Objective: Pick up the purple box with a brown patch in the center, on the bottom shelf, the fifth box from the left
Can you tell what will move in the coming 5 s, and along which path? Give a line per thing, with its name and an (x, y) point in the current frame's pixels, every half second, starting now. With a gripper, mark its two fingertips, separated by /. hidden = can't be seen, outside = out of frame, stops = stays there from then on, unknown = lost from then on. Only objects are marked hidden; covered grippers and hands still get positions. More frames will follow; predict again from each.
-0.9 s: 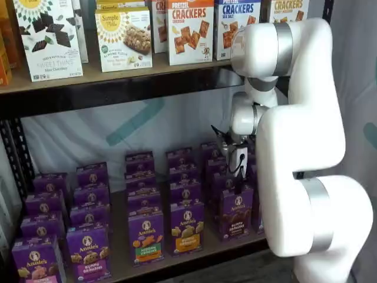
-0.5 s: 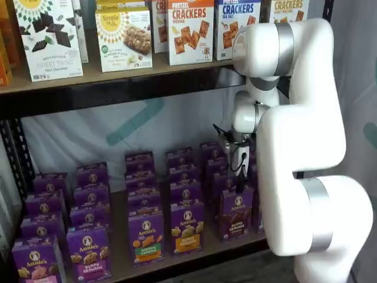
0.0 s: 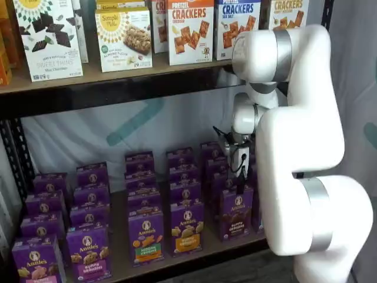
robot gripper: (240, 194)/(235, 182) (241, 197)/(236, 186) (242, 200)/(237, 188) (242, 203)/(237, 191) (241, 205)/(236, 194) (241, 206)/(236, 195) (240, 205)/(237, 197) (240, 205)/(237, 198) (241, 204)/(238, 198) (238, 204)/(236, 198) (235, 207)/(234, 200)

